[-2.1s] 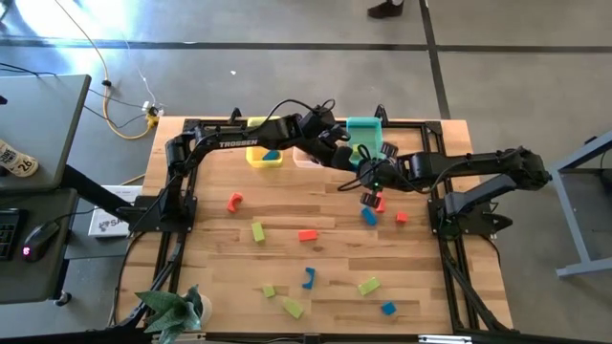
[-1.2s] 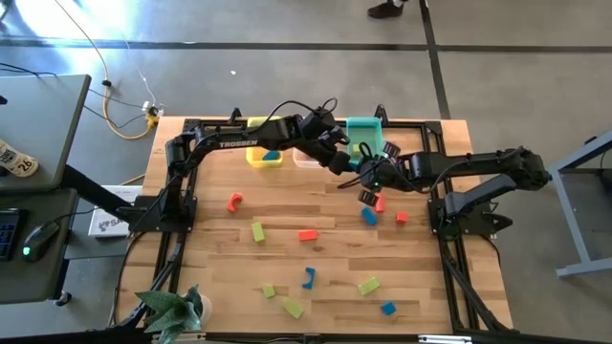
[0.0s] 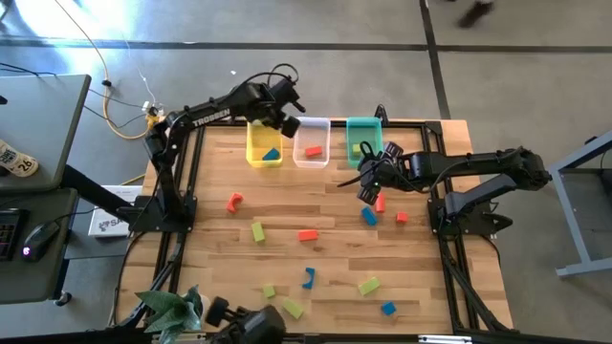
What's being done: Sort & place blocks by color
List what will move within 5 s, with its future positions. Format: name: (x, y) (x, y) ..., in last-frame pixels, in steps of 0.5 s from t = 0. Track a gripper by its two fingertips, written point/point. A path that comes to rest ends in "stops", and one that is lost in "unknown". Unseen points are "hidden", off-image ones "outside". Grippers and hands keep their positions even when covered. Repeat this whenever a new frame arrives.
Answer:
robot's left gripper: (273, 120)/(275, 121) (265, 128)/(267, 129) (266, 134)/(270, 137) (271, 141)/(276, 145) (282, 146)/(287, 151) (296, 171)/(299, 178) (309, 174)/(312, 181) stops
robot's right gripper: (361, 175)/(369, 163) (361, 174)/(369, 162) (360, 180)/(368, 169) (359, 184)/(367, 175) (369, 200)/(379, 193) (386, 212)/(398, 207) (383, 206)/(395, 203) (378, 204)/(388, 202) (379, 205)/(389, 204) (382, 206)/(387, 205) (375, 205)/(381, 204)

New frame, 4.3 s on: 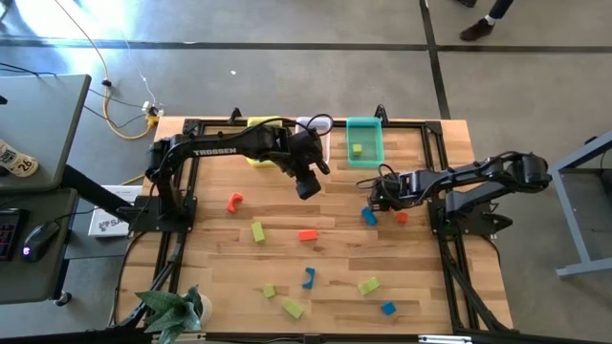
red cylinder block: hidden hidden (361, 189) (359, 181) (354, 168) (349, 155) (352, 151) (353, 150) (352, 150) (351, 149) hidden
robot's left gripper: (309, 173)/(313, 181) (310, 173)/(313, 180) (308, 169)/(312, 176) (303, 157)/(308, 164) (305, 149)/(312, 160) (334, 153)/(335, 165) (348, 147)/(348, 159) (352, 145)/(351, 157) (353, 146)/(353, 153) (352, 148)/(351, 153) (334, 140)/(335, 146)
robot's right gripper: (381, 206)/(388, 205) (380, 206)/(386, 205) (366, 200)/(371, 199) (352, 185)/(356, 182) (342, 168)/(346, 164) (347, 162)/(350, 156) (353, 159)/(355, 152) (353, 159)/(355, 153) (351, 158)/(353, 152) (351, 158)/(354, 150) (352, 157)/(359, 145)

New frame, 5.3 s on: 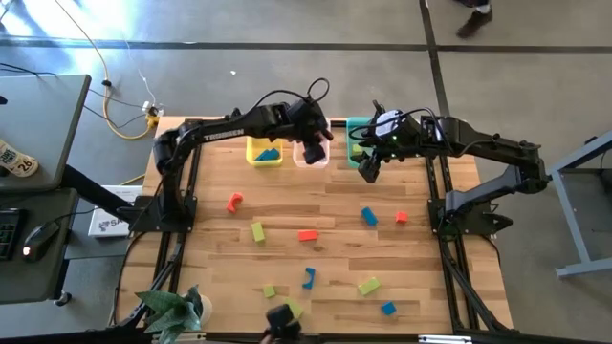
robot's left gripper: (316, 131)/(319, 137) (307, 125)/(310, 130) (308, 124)/(312, 130) (307, 125)/(313, 134) (306, 128)/(311, 139) (309, 140)/(313, 153) (310, 156)/(312, 169) (311, 164)/(313, 176) (310, 167)/(315, 179) (311, 174)/(315, 186) (311, 174)/(315, 186)
robot's right gripper: (352, 157)/(359, 145) (352, 157)/(359, 145) (352, 157)/(359, 145) (353, 159)/(360, 148) (372, 177)/(382, 167) (376, 218)/(381, 205) (373, 258)/(372, 242) (376, 283)/(369, 268) (384, 291)/(376, 276) (372, 295)/(365, 280) (369, 297)/(363, 283)

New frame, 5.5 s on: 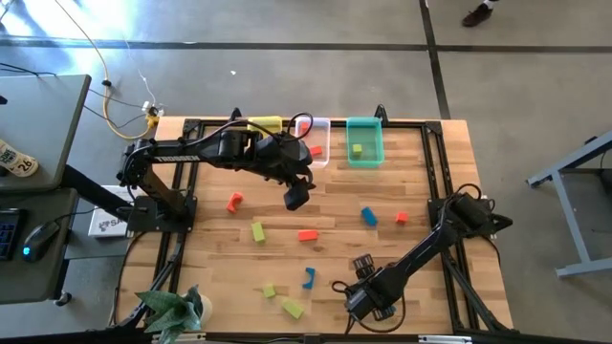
robot's left gripper: (311, 174)/(315, 186) (311, 174)/(315, 186) (311, 174)/(314, 186) (310, 174)/(312, 187) (303, 174)/(305, 186) (296, 172)/(299, 185) (296, 169)/(298, 181) (293, 158)/(297, 170) (290, 156)/(296, 168) (289, 157)/(297, 167) (291, 165)/(298, 175)
robot's right gripper: (369, 295)/(364, 280) (368, 292)/(367, 286) (359, 292)/(360, 286) (344, 281)/(347, 276) (339, 252)/(342, 247) (343, 222)/(346, 218) (348, 195)/(351, 190) (355, 175)/(357, 170) (366, 153)/(368, 148) (358, 143)/(361, 139) (361, 141)/(365, 137)

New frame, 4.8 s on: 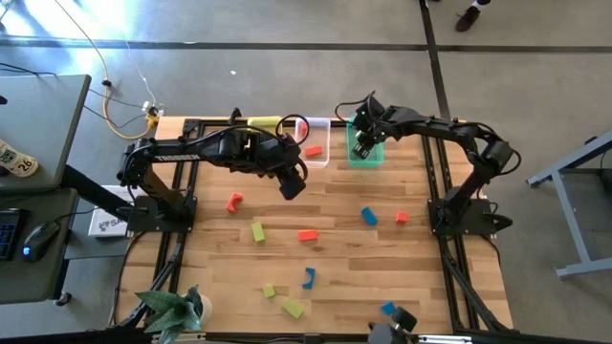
red arch block: (234, 202) (234, 202) (234, 202) (234, 202) (234, 202) (234, 202) (234, 202) (234, 202) (241, 200) (256, 197) (277, 189)
robot's left gripper: (290, 162)/(297, 172) (291, 166)/(298, 176) (279, 159)/(288, 167) (249, 161)/(260, 167) (249, 170)/(260, 176) (239, 187)/(250, 192) (228, 200)/(239, 204) (225, 200)/(235, 204) (229, 202)/(237, 205) (240, 203)/(241, 203) (279, 189)/(280, 189)
robot's right gripper: (361, 141)/(363, 138) (361, 142)/(367, 135) (362, 141)/(368, 133) (361, 141)/(368, 133) (363, 140)/(370, 132) (358, 126)/(365, 118) (361, 128)/(367, 119) stops

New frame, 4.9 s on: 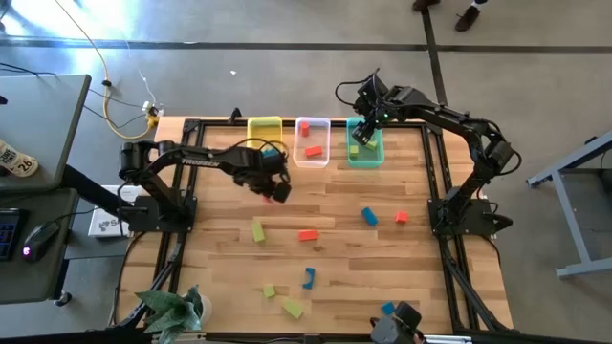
red arch block: (269, 194) hidden hidden hidden hidden (306, 145) stops
robot's left gripper: (269, 193)/(270, 194) (307, 161)/(308, 162) (309, 135)/(310, 135) (304, 131)/(305, 131) (303, 142)/(305, 142) (302, 140)/(307, 141) (305, 140)/(310, 141) (310, 136)/(314, 138) stops
robot's right gripper: (359, 131)/(366, 123) (358, 131)/(365, 123) (356, 129)/(364, 121) (355, 127)/(362, 120) (355, 127)/(362, 120) (359, 148)/(366, 141) (360, 177)/(368, 169) (371, 209)/(378, 200) (366, 219)/(374, 211) (368, 224)/(374, 218) (357, 212)/(360, 207)

